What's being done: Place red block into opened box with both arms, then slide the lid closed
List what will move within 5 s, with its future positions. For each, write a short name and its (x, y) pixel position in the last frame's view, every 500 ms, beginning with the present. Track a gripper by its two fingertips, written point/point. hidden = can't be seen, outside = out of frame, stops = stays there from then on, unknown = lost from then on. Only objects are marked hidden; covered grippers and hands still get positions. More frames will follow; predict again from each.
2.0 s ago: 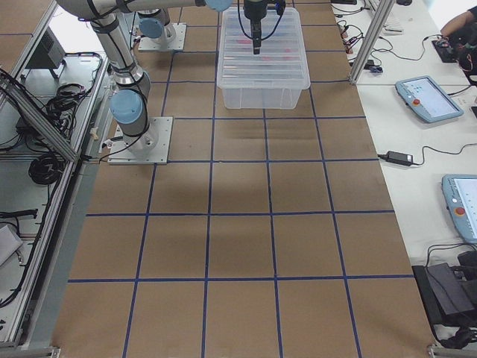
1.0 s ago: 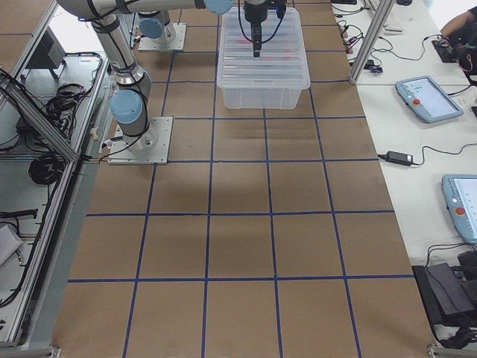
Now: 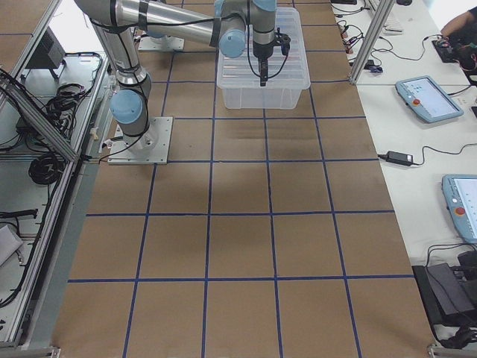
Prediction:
clear plastic box lid: (262, 46) (263, 47) (263, 49) (263, 54) (264, 62) (264, 69) stops
robot's left gripper: outside outside outside/(257, 0) (257, 5)/(254, 11) (254, 15)/(251, 21) (254, 20)/(252, 24) (258, 14)/(256, 17) outside outside (263, 10)/(264, 13) (264, 23)/(265, 26)
robot's right gripper: (262, 73)/(264, 87) (266, 82)/(268, 96) (266, 88)/(268, 101) (268, 98)/(270, 111) (269, 109)/(270, 122) (268, 116)/(268, 130) (267, 119)/(266, 133) (267, 116)/(265, 130) (269, 73)/(270, 88) (262, 46)/(263, 62) (262, 45)/(263, 61)

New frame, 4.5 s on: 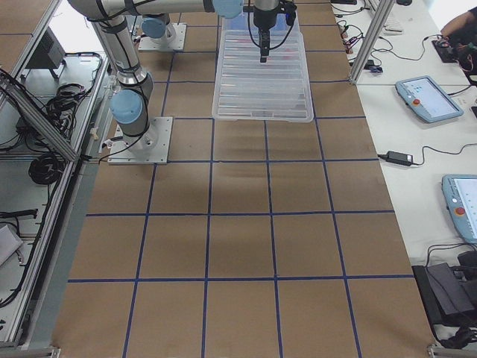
robot's left gripper: (263, 9)/(264, 12) (264, 23)/(265, 26) (262, 30)/(262, 33) (259, 35)/(260, 38) (258, 39)/(258, 42) (259, 35)/(260, 41) (263, 21)/(265, 30) outside/(263, 6) outside outside outside
robot's right gripper: (262, 47)/(264, 62) (261, 45)/(263, 61) (262, 45)/(263, 61) (262, 45)/(263, 61) (262, 45)/(264, 61) (262, 45)/(264, 61) (263, 47)/(264, 62) (267, 67)/(266, 84) (261, 103)/(262, 123) (252, 128)/(253, 147) (252, 128)/(253, 147)

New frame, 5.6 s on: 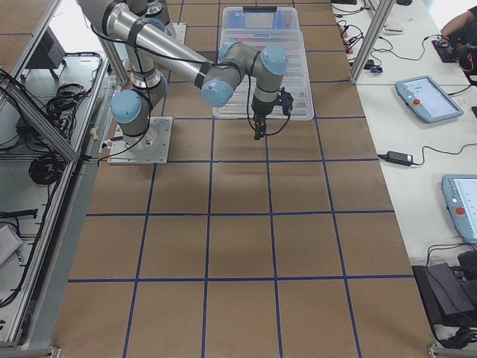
clear plastic box lid: (263, 72) (263, 66) (263, 59) (263, 52) (263, 47) stops
robot's right gripper: (256, 121)/(257, 139) (258, 114)/(259, 131) (259, 104)/(260, 120) (258, 93)/(260, 108) (258, 90)/(261, 105) (266, 79)/(269, 94) (264, 54)/(268, 69) (263, 46)/(266, 62) stops

